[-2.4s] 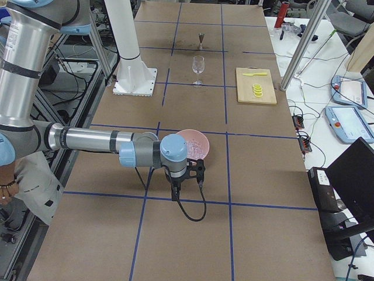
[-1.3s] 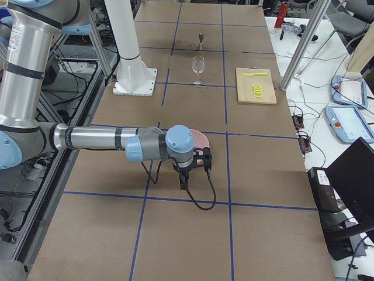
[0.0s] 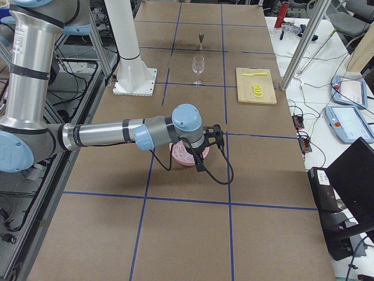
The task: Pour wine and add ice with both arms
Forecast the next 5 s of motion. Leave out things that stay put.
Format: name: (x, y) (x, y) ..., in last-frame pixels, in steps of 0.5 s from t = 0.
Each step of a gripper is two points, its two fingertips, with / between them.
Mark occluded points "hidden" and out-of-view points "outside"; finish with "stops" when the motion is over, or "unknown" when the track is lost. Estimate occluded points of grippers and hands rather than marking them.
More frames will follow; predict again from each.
robot's left gripper: outside (215, 7)/(210, 11) (212, 21)/(209, 26) (206, 29)/(204, 34) (202, 34)/(200, 40) (201, 40)/(199, 46) (199, 45)/(198, 50) (200, 46)/(199, 49) stops

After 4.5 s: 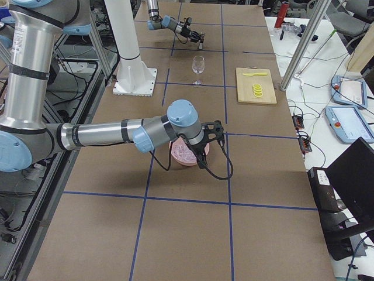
robot's right gripper: (202, 146)/(205, 165) (202, 146)/(205, 165) (202, 146)/(205, 165) (200, 147)/(203, 167) (199, 149)/(201, 169) (198, 150)/(200, 169) (198, 150)/(200, 170) (197, 151)/(199, 171) (196, 152)/(198, 172) stops

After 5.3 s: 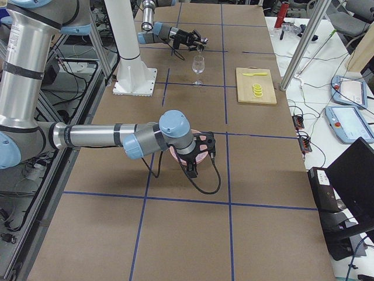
steel jigger: (202, 44) (201, 44) (199, 44) (198, 41) (198, 35) (196, 28) (195, 21) (195, 22) (196, 25) (197, 29) (198, 32)
robot's left gripper: (203, 49)/(202, 52) (202, 50)/(201, 52) (200, 50)/(200, 52) (200, 42)/(199, 45) (199, 41)/(198, 44) (196, 34)/(195, 37) (195, 26)/(193, 28) (195, 29)/(194, 30) (195, 33)/(194, 34) (197, 34)/(196, 35) (198, 38)/(197, 39)

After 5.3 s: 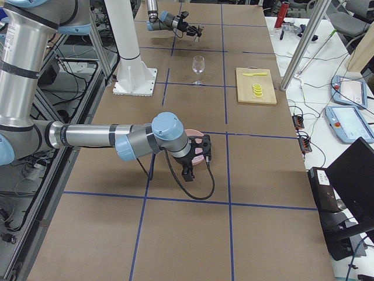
steel jigger: (199, 34) (199, 37) (199, 38) (199, 38) (199, 39) stops
robot's left gripper: (198, 41)/(197, 42) (198, 43)/(198, 45) (199, 44)/(198, 46) (199, 45)/(198, 46) (199, 46)/(198, 47) (199, 47)/(198, 48) (199, 47)/(198, 48) (199, 46)/(198, 48) (199, 44)/(197, 48) (200, 37)/(198, 42) (206, 29)/(204, 34)

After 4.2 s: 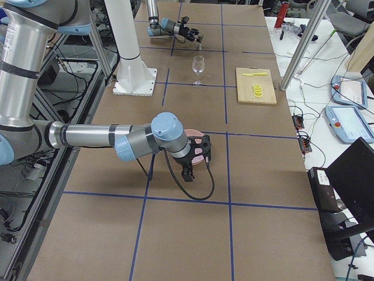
robot's left gripper: (199, 42)/(197, 46) (201, 34)/(199, 39) (213, 25)/(210, 30) (230, 12)/(228, 20) (234, 3)/(230, 12) outside/(221, 4) (203, 2)/(202, 6) (196, 1)/(195, 5) (197, 1)/(196, 5) stops
robot's right gripper: (192, 157)/(192, 177) (192, 157)/(193, 178) (192, 157)/(193, 178) (193, 157)/(193, 178) (192, 157)/(193, 178) (191, 158)/(192, 178) (192, 156)/(193, 176) (193, 141)/(196, 159) (192, 131)/(194, 148) (191, 132)/(192, 147) (189, 139)/(189, 151)

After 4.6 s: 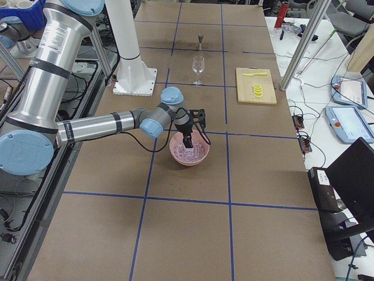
clear ice cube: (185, 149) (185, 149) (185, 149) (185, 149) (193, 126) (197, 103) (197, 80) (196, 56) (196, 57) stops
robot's right gripper: (191, 134)/(191, 148) (188, 139)/(189, 151) (186, 145)/(187, 154) (187, 145)/(187, 149) (191, 124)/(192, 128) (200, 92)/(200, 95) (198, 64)/(198, 67) (196, 55)/(196, 58) (196, 55)/(196, 58) (195, 55)/(195, 60) (195, 52)/(195, 61)

